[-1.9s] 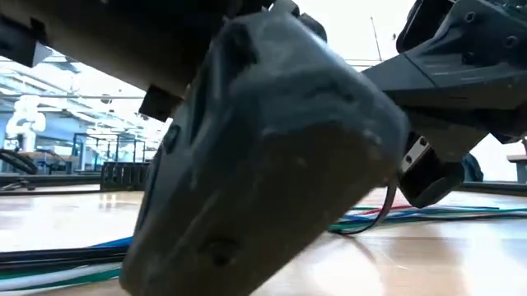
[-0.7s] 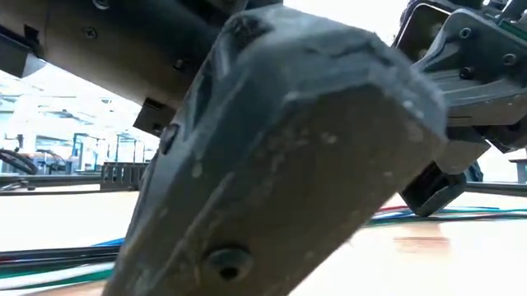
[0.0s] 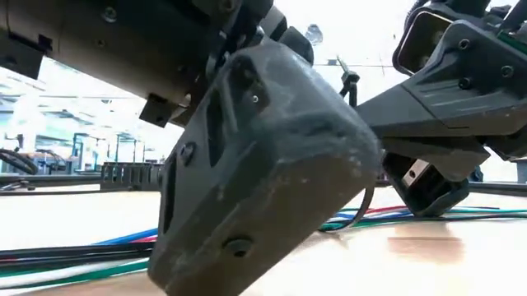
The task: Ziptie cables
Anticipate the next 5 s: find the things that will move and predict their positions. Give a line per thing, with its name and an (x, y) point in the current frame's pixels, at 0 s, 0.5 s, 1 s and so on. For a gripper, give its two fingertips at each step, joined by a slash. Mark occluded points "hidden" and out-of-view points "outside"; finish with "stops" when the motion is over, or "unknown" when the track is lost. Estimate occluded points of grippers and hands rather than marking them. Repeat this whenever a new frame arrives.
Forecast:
black zip tie: (336, 148) (329, 146) (336, 147) (342, 149) (345, 151) (345, 153) (340, 152) (289, 134) (273, 132) (271, 146) (254, 160)
left gripper: (348, 123)/(344, 127) (337, 117)/(331, 124) (337, 116)/(332, 124) (340, 118)/(334, 126) (349, 121)/(342, 130) (359, 123)/(353, 133) (365, 127)/(357, 138) (321, 118)/(313, 132) (306, 152)/(300, 169) (286, 117)/(277, 133) (239, 12)/(222, 26)
right gripper: (346, 115)/(349, 123) (334, 100)/(338, 111) (345, 75)/(339, 91) (364, 64)/(344, 98) (365, 63)/(346, 101) (348, 54)/(343, 75) (321, 36)/(327, 50) (300, 10)/(307, 21) (290, 6)/(295, 16) (282, 22)/(286, 34) (276, 44)/(280, 55)

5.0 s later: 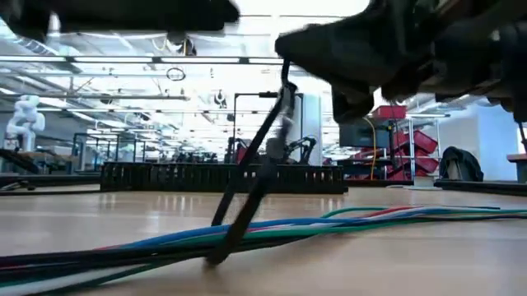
black zip tie: (254, 160) (255, 138) (244, 142) (235, 127) (239, 130) (247, 131) (252, 124) (256, 123) (259, 129) (259, 124) (268, 108)
multicolored cable bundle: (259, 235) (259, 228) (259, 222) (259, 214) (261, 208) (263, 205) (263, 200) (263, 198) (263, 205) (263, 203) (266, 207)
left gripper: (239, 12)/(222, 26) (277, 18)/(258, 39) (309, 69)/(288, 84) (302, 87)/(283, 100) (278, 118)/(266, 126) (256, 135)/(249, 142) (269, 133)/(260, 141) (288, 123)/(274, 132) (276, 105)/(263, 114) (271, 129)/(263, 135) (252, 172)/(245, 178)
right gripper: (276, 44)/(280, 55) (282, 12)/(286, 25) (271, 19)/(274, 31) (265, 8)/(268, 21) (265, 26)/(268, 38) (267, 37)/(271, 49) (265, 34)/(268, 46) (267, 31)/(271, 43) (267, 26)/(271, 39) (271, 23)/(274, 35) (315, 12)/(319, 17)

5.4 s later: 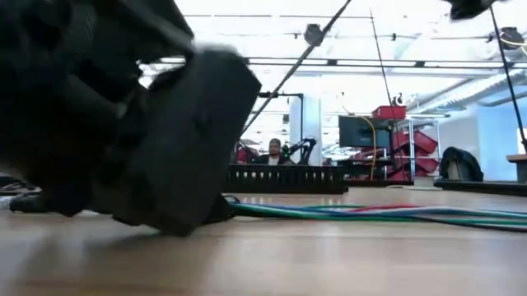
black zip tie: (276, 92) (239, 97) (230, 92) (243, 81) (260, 77) (251, 91) (251, 92) hidden hidden hidden hidden
multicolored cable bundle: (268, 211) (262, 218) (266, 214) (282, 203) (304, 194) (303, 207) (303, 207) (303, 206) (303, 207) stops
left gripper: (235, 211)/(226, 218) (216, 210)/(212, 220) (220, 202)/(217, 214) (240, 189)/(236, 201) (257, 179)/(252, 192) (250, 191)/(246, 203) (251, 191)/(247, 204) (256, 191)/(251, 204) (256, 194)/(252, 205) (261, 196)/(257, 208) (265, 198)/(260, 211)
right gripper: (358, 0)/(362, 0) outside outside outside (347, 84)/(350, 104) (303, 103)/(309, 124) (284, 29)/(284, 51) (271, 3)/(271, 22) (260, 2)/(263, 18) (284, 9)/(287, 25) (290, 14)/(291, 33)

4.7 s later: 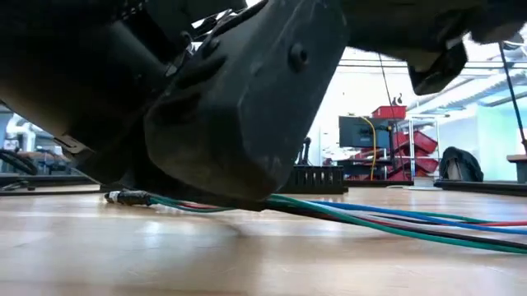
black zip tie: hidden hidden hidden hidden hidden hidden hidden (284, 111) (285, 114) (287, 119) (289, 123)
multicolored cable bundle: (306, 208) (306, 210) (306, 211) (306, 210) (306, 210) (306, 210) (306, 212) (305, 215) (294, 215) (277, 214) (263, 213)
left gripper: (266, 197)/(261, 209) (265, 199)/(260, 212) (265, 201)/(260, 212) (265, 201)/(260, 213) (265, 201)/(260, 213) (265, 201)/(260, 212) (266, 205)/(261, 217) (267, 210)/(262, 223) (272, 199)/(266, 210) (279, 176)/(273, 184) (284, 156)/(277, 162)
right gripper: (301, 12)/(303, 29) (283, 15)/(284, 36) (281, 7)/(281, 16) outside outside (292, 4)/(295, 18) (294, 4)/(297, 16) (296, 3)/(299, 13) (301, 16)/(304, 25) (307, 38)/(311, 46) (311, 49)/(316, 56)

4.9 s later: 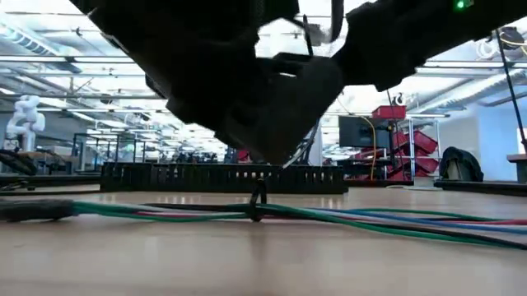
black zip tie: (288, 123) (293, 123) (294, 119) (293, 111) (306, 115) (272, 111) (273, 111) (279, 110) (281, 106) (283, 103) (284, 101)
multicolored cable bundle: (263, 214) (263, 212) (263, 211) (263, 211) (263, 211) (263, 211) (264, 210) (265, 210) (265, 206) (265, 203) (268, 202)
left gripper: (285, 158)/(278, 164) (278, 149)/(272, 157) (274, 154)/(268, 162) (272, 167)/(264, 175) (172, 37)/(153, 68) (215, 97)/(207, 113) (279, 193)/(273, 206) (290, 181)/(280, 189) (289, 184)/(279, 191) (288, 186)/(278, 193) (292, 187)/(282, 195)
right gripper: (311, 56)/(316, 62) (312, 23)/(316, 32) (313, 6)/(316, 12) (313, 0)/(316, 0) (313, 0)/(316, 0) (283, 0)/(287, 0) (286, 0)/(289, 0) (293, 0)/(296, 0) (295, 0)/(299, 0) stops

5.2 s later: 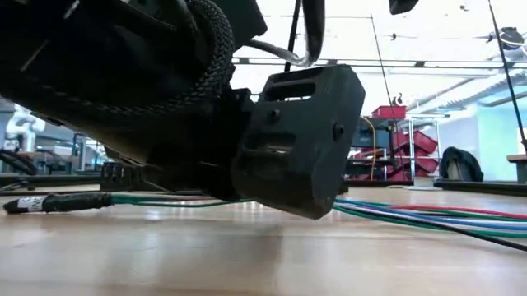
black zip tie: (285, 100) (301, 106) (305, 97) (298, 110) (286, 132) (285, 107) (266, 108) (256, 109) (252, 109) (248, 109) (246, 109)
multicolored cable bundle: (270, 202) (293, 206) (305, 194) (298, 205) stops
left gripper: (295, 188)/(285, 196) (311, 194)/(301, 203) (315, 187)/(306, 197) (279, 182)/(271, 197) (264, 106)/(258, 118) (243, 91)/(237, 104) outside outside outside (128, 97)/(123, 101) (140, 142)/(135, 146)
right gripper: (300, 0)/(303, 0) outside outside (319, 16)/(322, 25) (313, 62)/(317, 72) outside outside outside outside (324, 125)/(328, 130) (294, 132)/(298, 137)

